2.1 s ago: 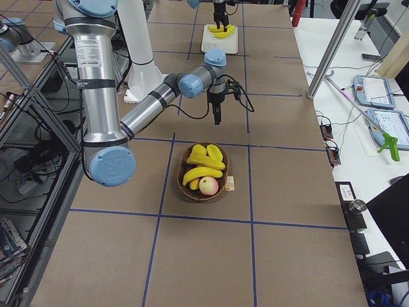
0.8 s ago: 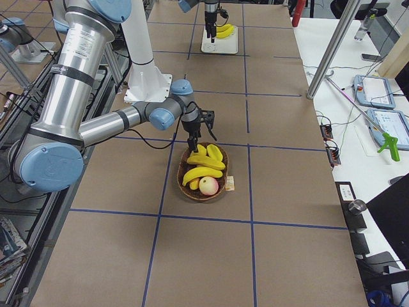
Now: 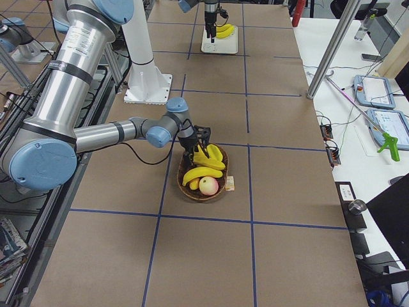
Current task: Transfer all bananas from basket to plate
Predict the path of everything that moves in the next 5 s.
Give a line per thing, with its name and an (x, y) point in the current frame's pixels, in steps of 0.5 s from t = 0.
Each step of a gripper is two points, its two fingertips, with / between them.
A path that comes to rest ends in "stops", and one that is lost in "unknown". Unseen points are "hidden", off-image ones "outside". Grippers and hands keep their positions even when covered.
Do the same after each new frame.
yellow banana: (206, 162) (207, 160) (208, 158) (211, 148) (217, 131) (222, 114) (223, 95) (219, 80) (213, 70) (210, 63) (209, 62)
robot's left gripper: (209, 39)/(213, 43) (209, 39)/(213, 43) (209, 39)/(213, 43) (209, 39)/(212, 44) (212, 41)/(215, 44) (212, 45)/(215, 48) (212, 46)/(216, 48) (212, 49)/(216, 50) (211, 52)/(216, 52) (212, 54)/(217, 53) (212, 57)/(217, 57)
robot's right gripper: (197, 153)/(193, 168) (197, 156)/(194, 167) (197, 159)/(196, 165) (197, 148)/(196, 154) (198, 128)/(196, 135) (207, 113)/(206, 120) (211, 95)/(211, 102) (206, 78)/(206, 84) (200, 68)/(201, 75) (197, 62)/(197, 68) (195, 58)/(195, 65)

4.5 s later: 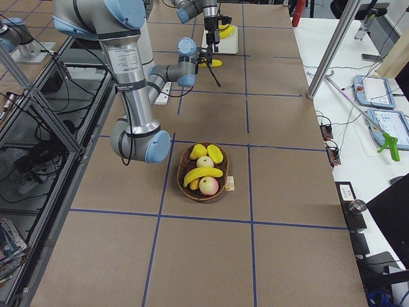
yellow banana: (210, 63) (209, 62) (208, 61) (207, 60) (206, 59) (206, 59) (206, 59) (209, 58) (213, 55) (219, 50) (221, 44)
robot's left gripper: (212, 54)/(217, 53) (212, 57)/(217, 57) (210, 61)/(214, 61) (210, 61)/(214, 62) (210, 62)/(213, 62) (210, 63)/(212, 63) (210, 63)/(212, 63) (212, 62)/(214, 62) (221, 57)/(223, 58) (227, 48)/(230, 49) (225, 36)/(228, 39)
robot's right gripper: (197, 62)/(197, 68) (195, 58)/(195, 65) (195, 58)/(195, 64) (194, 58)/(194, 65) (194, 58)/(194, 64) (193, 58)/(193, 65) (192, 57)/(193, 65) (193, 52)/(194, 68) (193, 55)/(192, 70) (197, 59)/(195, 74) (201, 71)/(199, 85)

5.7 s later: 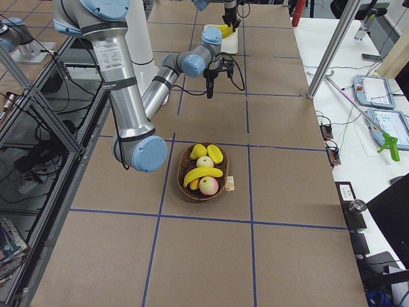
robot's left gripper: (230, 31)/(234, 32) (235, 28)/(239, 29) (235, 31)/(239, 31) (232, 31)/(237, 32) (227, 29)/(237, 29) (229, 25)/(238, 24) (229, 34)/(238, 32) (213, 51)/(220, 53) (207, 59)/(211, 64) stops
robot's right gripper: (209, 84)/(209, 97) (211, 92)/(212, 106) (210, 91)/(211, 105) (210, 90)/(211, 104) (211, 90)/(212, 105) (213, 101)/(215, 116) (213, 120)/(217, 135) (206, 137)/(212, 152) (204, 143)/(211, 158) (204, 153)/(212, 167) (197, 161)/(205, 175)

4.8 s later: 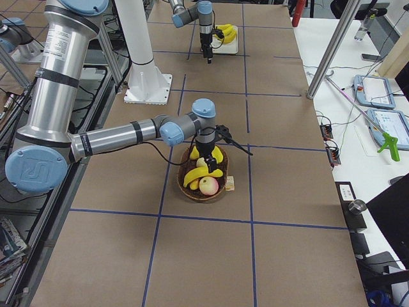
long curved yellow banana: (202, 173) (202, 173) (202, 173) (202, 173) (203, 170) (206, 164) (214, 137) (219, 112) (217, 95) (214, 85) (211, 77)
robot's right gripper: (202, 158)/(211, 172) (193, 165)/(201, 178) (191, 170)/(198, 180) (192, 174)/(196, 180) (193, 173)/(197, 178) (195, 162)/(199, 168) (204, 139)/(207, 146) (208, 109)/(210, 117) (205, 92)/(206, 99) (203, 81)/(204, 88) (197, 70)/(198, 77)

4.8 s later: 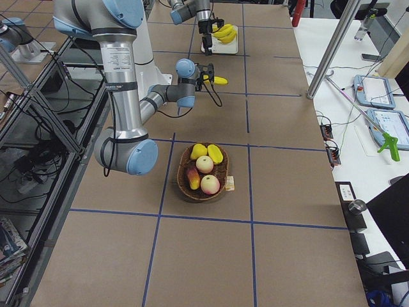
long curved yellow banana: (213, 81) (209, 74) (205, 67) (204, 66) (204, 66) (204, 67) (204, 67) (204, 67) (204, 67) (205, 64) (207, 56)
robot's left gripper: (208, 57)/(211, 56) (211, 63)/(215, 63) (212, 66)/(216, 67) (212, 68)/(216, 69) (211, 69)/(215, 70) (211, 70)/(214, 71) (211, 71)/(213, 71) (211, 71)/(213, 72) (211, 71)/(213, 71) (212, 70)/(214, 71) (217, 66)/(220, 68)
robot's right gripper: (201, 76)/(201, 83) (194, 67)/(195, 74) (192, 63)/(193, 70) (192, 62)/(193, 69) (192, 62)/(193, 69) (192, 63)/(193, 70) (192, 63)/(193, 70) (193, 62)/(193, 70) (192, 58)/(193, 74) (193, 62)/(194, 78) (193, 67)/(194, 82)

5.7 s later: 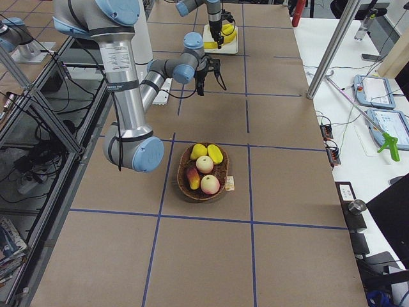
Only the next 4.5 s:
long curved yellow banana: (209, 45) (211, 38) (213, 35) (215, 36) (218, 38) (222, 40) (223, 42) stops
robot's left gripper: (217, 47)/(220, 50) (220, 38)/(224, 40) (221, 34)/(225, 37) (222, 36)/(225, 39) (225, 36)/(228, 38) (229, 37)/(233, 39) (233, 37)/(237, 38) (235, 30)/(242, 34) (238, 14)/(243, 20) (236, 0)/(236, 8)
robot's right gripper: (202, 80)/(202, 94) (210, 92)/(211, 105) (215, 111)/(219, 125) (217, 131)/(224, 147) (216, 139)/(224, 155) (216, 139)/(224, 156) (216, 139)/(224, 155) (216, 139)/(224, 155) (216, 142)/(224, 159) (217, 152)/(225, 170)

